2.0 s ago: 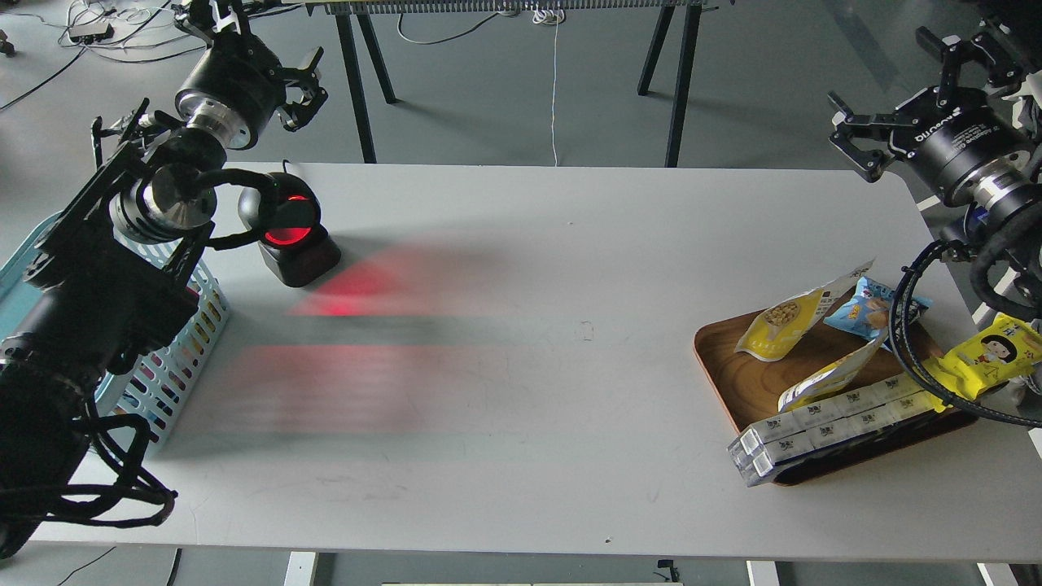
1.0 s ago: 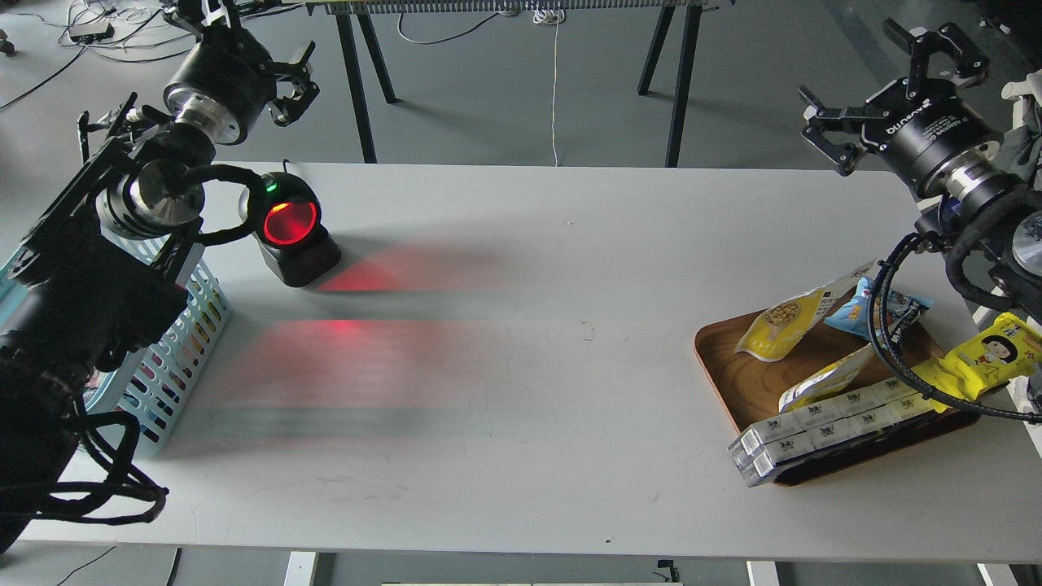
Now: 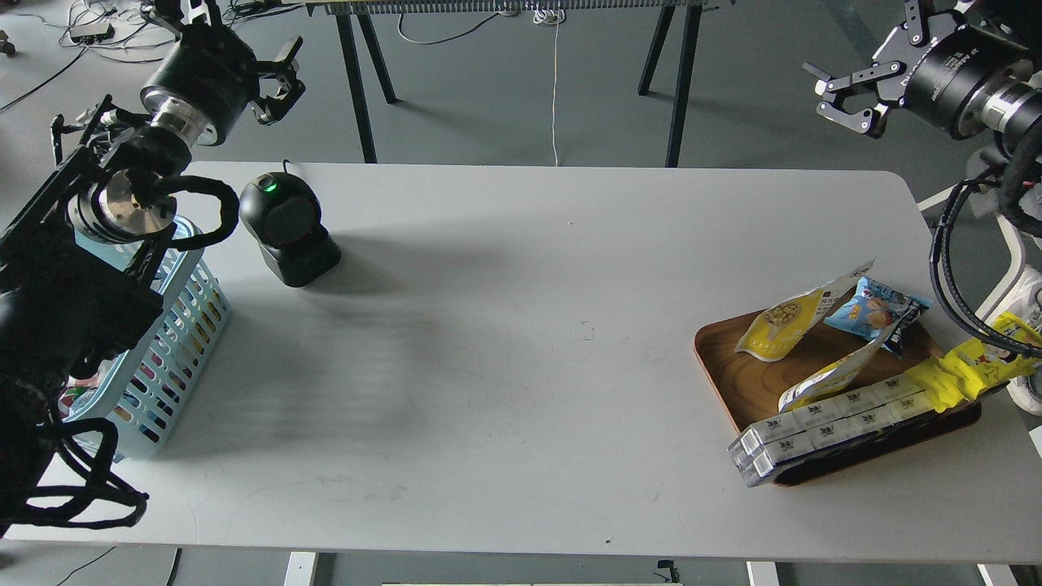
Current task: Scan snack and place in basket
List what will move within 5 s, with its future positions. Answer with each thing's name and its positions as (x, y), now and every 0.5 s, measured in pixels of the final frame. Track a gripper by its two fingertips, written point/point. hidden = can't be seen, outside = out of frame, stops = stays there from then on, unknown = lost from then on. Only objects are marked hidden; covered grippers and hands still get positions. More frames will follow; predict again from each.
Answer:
yellow and white snack pouch: (796, 317) (796, 317) (796, 317) (796, 317) (796, 317) (796, 317) (795, 319) (747, 306) (671, 277) (595, 249) (504, 315)
robot's left gripper: outside/(307, 53) outside/(302, 47) outside/(293, 40) outside/(286, 35) outside/(282, 37) outside/(282, 37) outside/(285, 41) outside/(286, 42) stops
robot's right gripper: outside/(808, 62) (737, 61)/(766, 142) (720, 156)/(791, 204) (790, 177)/(839, 248) (820, 228)/(861, 295) (807, 265)/(833, 312) (817, 289)/(818, 291) (821, 269)/(821, 270) (780, 157)/(780, 157) (620, 177)/(620, 177) (525, 270)/(525, 270)

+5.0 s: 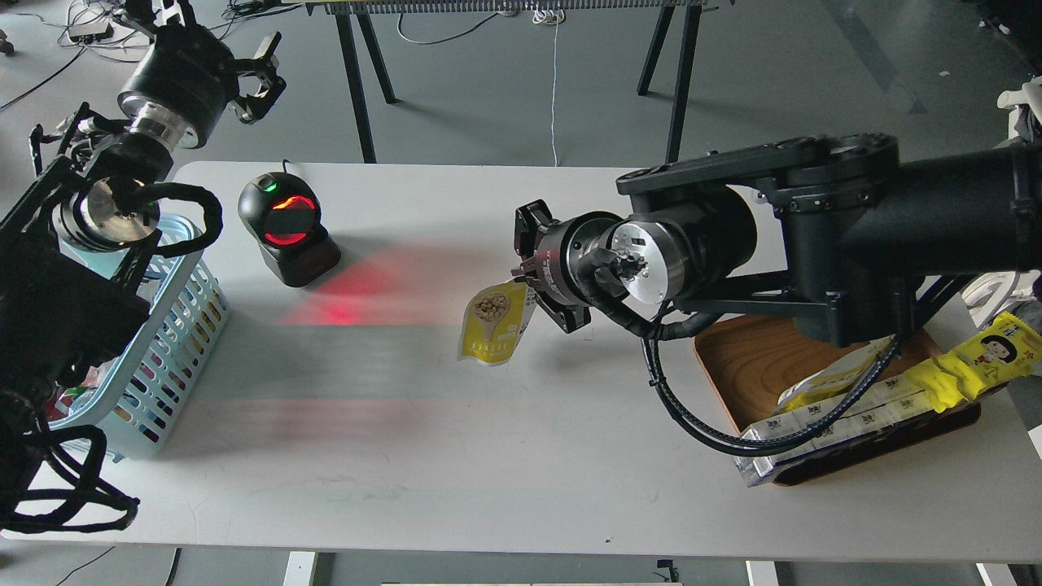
yellow and white snack pouch: (502, 317) (475, 334) (475, 324) (485, 312) stops
robot's left gripper: outside/(287, 50) outside/(286, 50) outside/(287, 53) outside/(287, 54) outside/(281, 55) outside outside (286, 182)/(218, 154) (456, 232)/(394, 194) (465, 281)/(404, 238) (482, 293)/(425, 250)
robot's right gripper: (523, 271)/(523, 271) (495, 301)/(495, 302) (497, 293)/(498, 294) (490, 241)/(521, 311) (534, 152)/(557, 231) outside/(727, 65) (890, 22)/(811, 87) (901, 65)/(818, 115) (908, 60)/(824, 111) (896, 65)/(814, 116) (896, 65)/(814, 116)

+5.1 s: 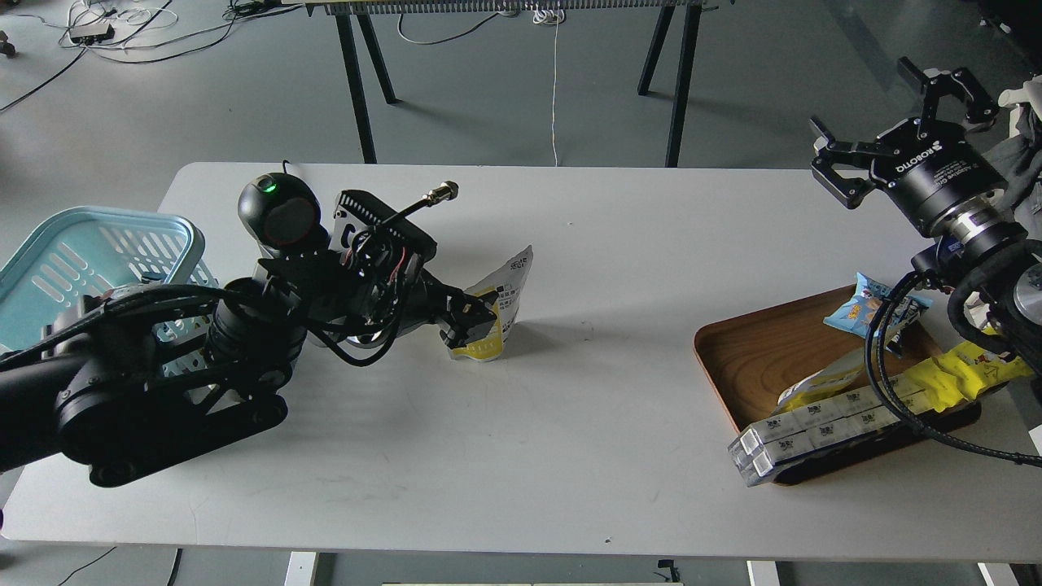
yellow and white snack pouch: (487, 309) (487, 309) (479, 296) (434, 251) (407, 241) (410, 229) (410, 204) (389, 222) (376, 245) (366, 240) (367, 220)
robot's left gripper: (483, 297)/(427, 255) (466, 286)/(466, 286) (466, 286)/(466, 286) (414, 239)/(414, 239) (379, 231)/(379, 231) (381, 215)/(381, 215) (382, 178)/(382, 178) (353, 186)/(353, 186) (351, 232)/(351, 232) (333, 217)/(333, 217) (329, 194)/(329, 194)

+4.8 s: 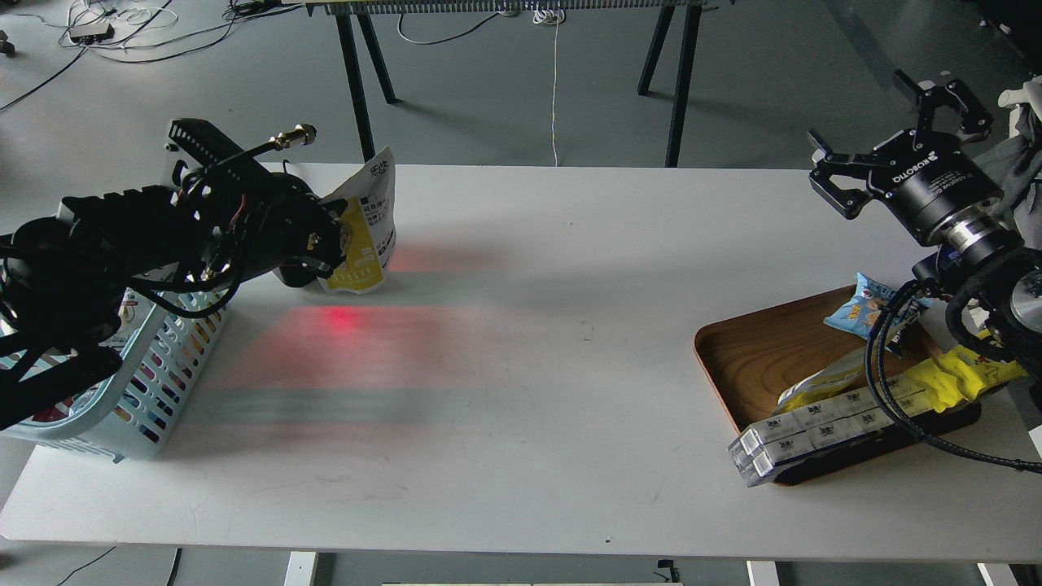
yellow and white snack pouch: (357, 226) (389, 206) (403, 199) (390, 202) (382, 222) (373, 243) (362, 235) (353, 205) (334, 65) (199, 1) (43, 215)
robot's left gripper: (330, 203)/(330, 203) (343, 181)/(343, 181) (399, 180)/(399, 180) (361, 183)/(361, 183) (344, 202)/(344, 202) (346, 220)/(346, 220) (326, 225)/(326, 225) (326, 192)/(326, 192) (294, 34)/(294, 34) outside outside

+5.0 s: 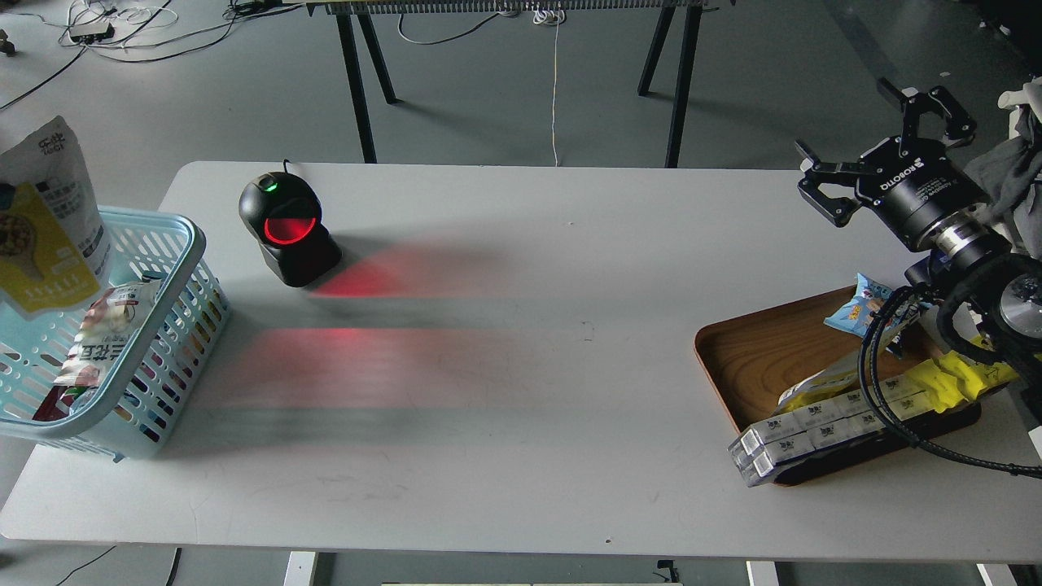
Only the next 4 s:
yellow and white snack pouch: (39, 221) (49, 290) (40, 315) (33, 342) (31, 355) stops
robot's left gripper: outside outside (0, 297)/(0, 297) (8, 332)/outside (7, 290)/outside outside outside outside/(286, 45) (201, 31)/(274, 90)
robot's right gripper: (877, 86)/(800, 139) (866, 88)/(791, 141) (863, 91)/(789, 145) (853, 94)/(780, 149) (852, 92)/(780, 146) (828, 67)/(757, 129) (847, 29)/(784, 107) (868, 42)/(809, 121) (859, 29)/(796, 108)

